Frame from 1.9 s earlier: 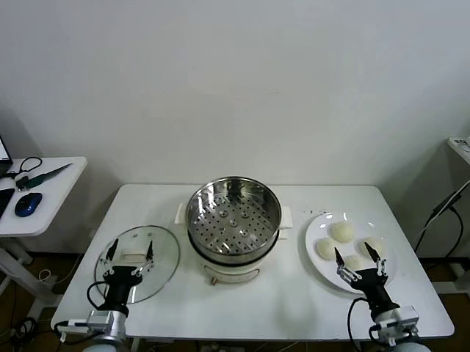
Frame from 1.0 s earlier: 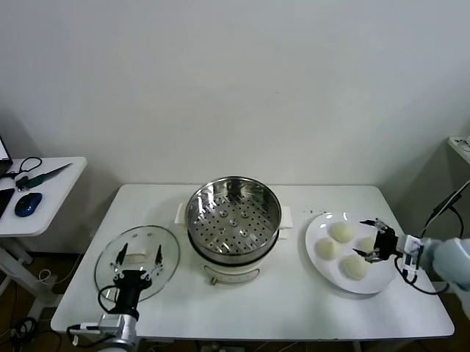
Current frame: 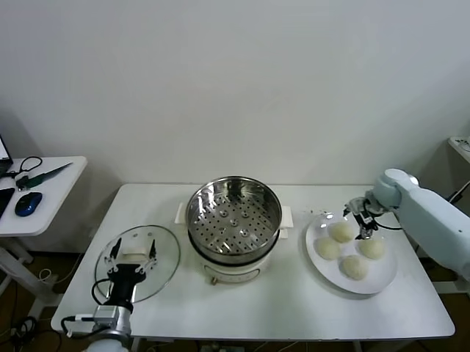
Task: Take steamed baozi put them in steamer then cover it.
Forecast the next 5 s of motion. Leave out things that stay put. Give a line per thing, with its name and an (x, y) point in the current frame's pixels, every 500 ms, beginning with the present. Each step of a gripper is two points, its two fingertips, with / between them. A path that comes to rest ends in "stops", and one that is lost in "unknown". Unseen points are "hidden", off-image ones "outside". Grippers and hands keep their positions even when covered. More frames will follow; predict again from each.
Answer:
white baozi: (342, 232) (341, 230) (339, 228) (337, 226) (313, 187) (259, 170) (233, 191) (234, 206) stops
robot's left gripper: (121, 238)/(153, 240) (121, 238)/(153, 239) (121, 238)/(153, 240) (120, 240)/(152, 241) (122, 241)/(154, 243) (120, 243)/(153, 245) (119, 248)/(152, 249) stops
robot's right gripper: (343, 218)/(355, 241) (340, 222)/(352, 244) (339, 223)/(348, 240) (336, 211)/(346, 228) (298, 166)/(313, 181) (233, 169)/(254, 175) (224, 194)/(246, 195) (224, 205)/(247, 205) (225, 199)/(252, 199) (253, 175)/(277, 191) (310, 189)/(316, 216)

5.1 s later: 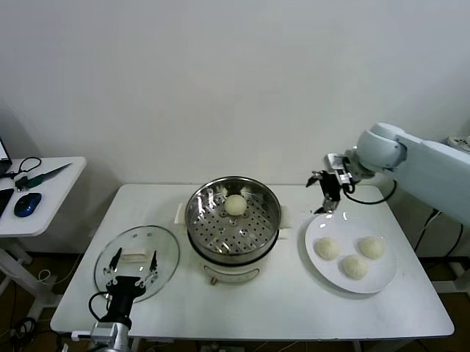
white baozi: (328, 248) (328, 248) (328, 248) (327, 248) (325, 236) (306, 207) (263, 175) (222, 202) (216, 221) stops
robot's right gripper: (317, 196)/(322, 223) (336, 227)/(339, 252) (328, 236)/(332, 260) (328, 239)/(331, 260) (328, 231)/(330, 250) (310, 182)/(311, 201) (256, 171)/(257, 191) (222, 199)/(223, 219) (218, 213)/(221, 235) (221, 208)/(224, 233) (259, 188)/(263, 214)

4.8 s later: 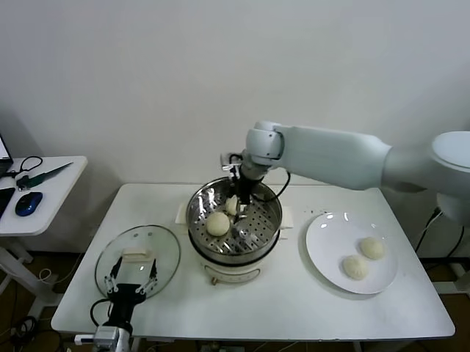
white baozi: (355, 267) (355, 267) (355, 267) (355, 267) (355, 266) (355, 265) (349, 248) (320, 214) (268, 193) (244, 221) (238, 238)
robot's left gripper: (122, 258)/(154, 259) (121, 254)/(154, 256) (120, 254)/(153, 256) (117, 259)/(151, 261) (117, 260)/(151, 261) (118, 261)/(151, 263) (120, 262)/(153, 264) (118, 263)/(151, 264) (119, 264)/(152, 266) (116, 267)/(149, 269) (120, 268)/(152, 269)
robot's right gripper: (240, 194)/(243, 219) (293, 200)/(297, 226) (341, 241)/(346, 269) (358, 254)/(363, 281) (356, 254)/(360, 280) (355, 257)/(360, 279) (348, 243)/(356, 265) (312, 187)/(329, 203) (250, 183)/(274, 190) (229, 222)/(254, 224) (226, 238)/(252, 239)

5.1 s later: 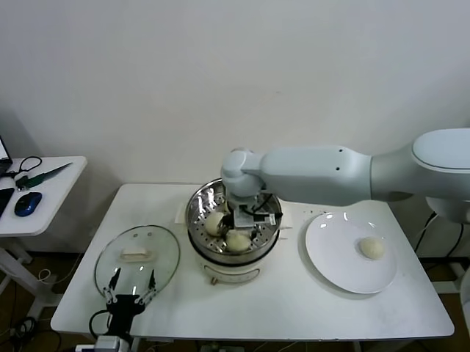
white baozi: (372, 247) (372, 247) (372, 247) (372, 247) (372, 247) (371, 247) (371, 247) (364, 239) (347, 219) (329, 200) (302, 187)
robot's left gripper: (120, 269)/(153, 270) (120, 269)/(153, 270) (119, 269)/(152, 271) (113, 267)/(146, 268) (113, 266)/(147, 268) (111, 270)/(145, 272) (109, 272)/(143, 273) (108, 272)/(143, 273) (108, 274)/(142, 275) (117, 271)/(150, 273) (124, 266)/(157, 269)
robot's right gripper: (224, 239)/(252, 239) (224, 229)/(254, 231) (252, 188)/(278, 204) (311, 185)/(322, 211) (356, 216)/(362, 242) (377, 231)/(382, 256) (370, 234)/(375, 259) (369, 238)/(374, 262) (372, 238)/(376, 258) (347, 206)/(349, 226) (297, 175)/(299, 196)

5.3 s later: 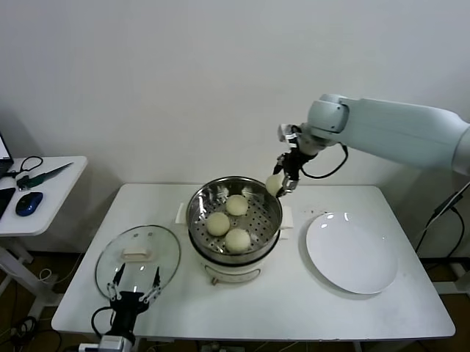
white baozi: (276, 185) (258, 204) (257, 218) stops
robot's left gripper: (125, 264)/(158, 267) (124, 264)/(156, 267) (125, 263)/(157, 266) (125, 263)/(157, 266) (121, 261)/(154, 263) (116, 257)/(150, 259) (111, 253)/(146, 257) (107, 243)/(136, 256) (133, 242)/(141, 261) (140, 240)/(141, 258) (136, 231)/(137, 249)
robot's right gripper: (275, 178)/(278, 199) (257, 197)/(261, 218) (256, 210)/(260, 231) (259, 207)/(263, 231) (261, 183)/(265, 208) (266, 160)/(261, 186) (290, 152)/(274, 175) (322, 180)/(301, 196) (346, 217)/(323, 230) (355, 232)/(331, 243) (356, 239)/(332, 250)

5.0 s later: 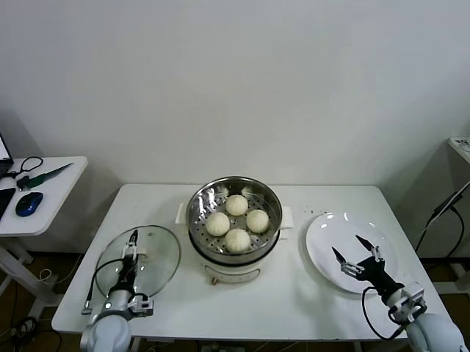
glass lid with white handle: (137, 264) (140, 262) (136, 262) (128, 253) (112, 238) (138, 219) (184, 216) (217, 213) (236, 213) stops
robot's left gripper: (136, 231)/(137, 249) (138, 232)/(139, 243) (139, 236)/(140, 238) (131, 228)/(132, 230) (106, 214)/(107, 216) (131, 190)/(132, 192) (182, 186)/(182, 188) (213, 182)/(213, 184) (236, 184)/(236, 186) (241, 187)/(241, 189) (237, 188)/(238, 190)

